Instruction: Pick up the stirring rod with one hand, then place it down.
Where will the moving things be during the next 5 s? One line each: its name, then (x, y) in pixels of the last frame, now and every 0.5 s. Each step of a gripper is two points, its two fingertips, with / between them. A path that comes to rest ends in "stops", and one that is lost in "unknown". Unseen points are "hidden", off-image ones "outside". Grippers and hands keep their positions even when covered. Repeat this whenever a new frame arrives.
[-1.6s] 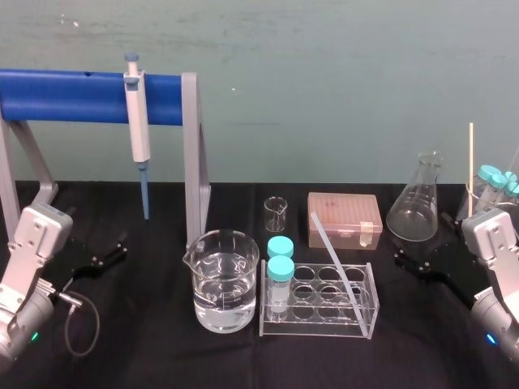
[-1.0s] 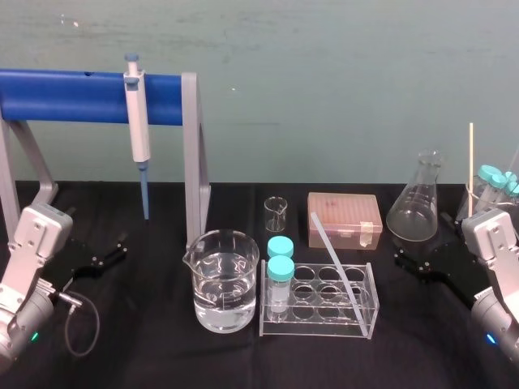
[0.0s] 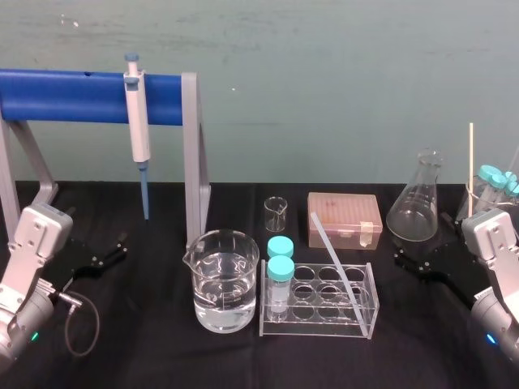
translucent white stirring rod: (341, 274) (341, 274) (341, 274) (341, 274) (341, 274) (341, 274) (341, 274) (341, 274) (342, 271) (344, 259) (355, 228)
robot's right gripper: (394, 243)/(438, 220) (394, 243)/(438, 220) (394, 229)/(437, 207) (352, 228)/(387, 208) (314, 262)/(344, 234) (302, 266)/(331, 237) (303, 264)/(330, 237) (310, 257)/(324, 243) (319, 252)/(321, 249) (323, 233)/(326, 230) (341, 214)/(344, 211)

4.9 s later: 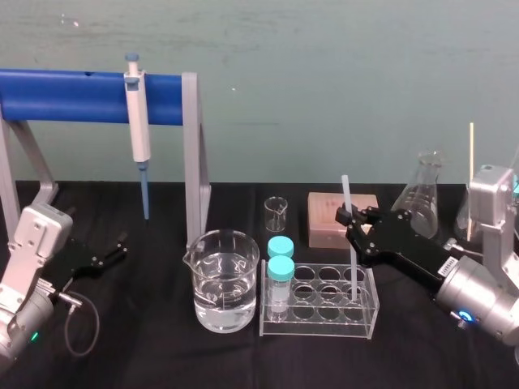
translucent white stirring rod: (352, 238) (366, 187) (381, 136) (385, 120) (381, 126) (379, 129) (377, 130) (374, 132) (374, 132) (369, 154) (362, 191)
robot's right gripper: (337, 214)/(340, 212) (363, 153)/(366, 151) (380, 92)/(384, 90) (375, 95)/(378, 92) (371, 102)/(375, 99) (370, 104)/(374, 101) (367, 106)/(371, 104) (365, 107)/(369, 105) (364, 107)/(368, 104) (361, 118)/(364, 115) (349, 176)/(351, 172)

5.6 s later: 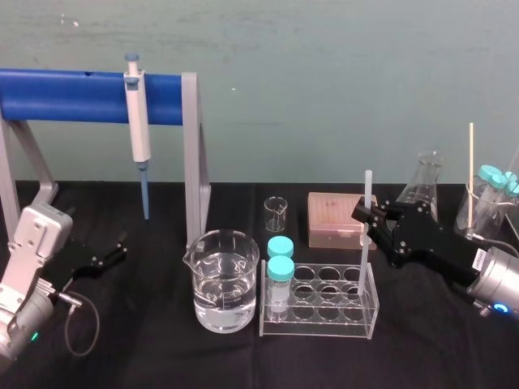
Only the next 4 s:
translucent white stirring rod: (367, 233) (356, 243) (353, 253) (351, 264) (345, 270) (341, 273) stops
robot's right gripper: (354, 211)/(356, 208) (343, 223)/(345, 219) (337, 242)/(339, 239) (335, 246)/(338, 243) (329, 250)/(339, 235) (324, 255)/(345, 226) (378, 216)/(419, 203) (381, 245)/(422, 234) (380, 243)/(421, 232)

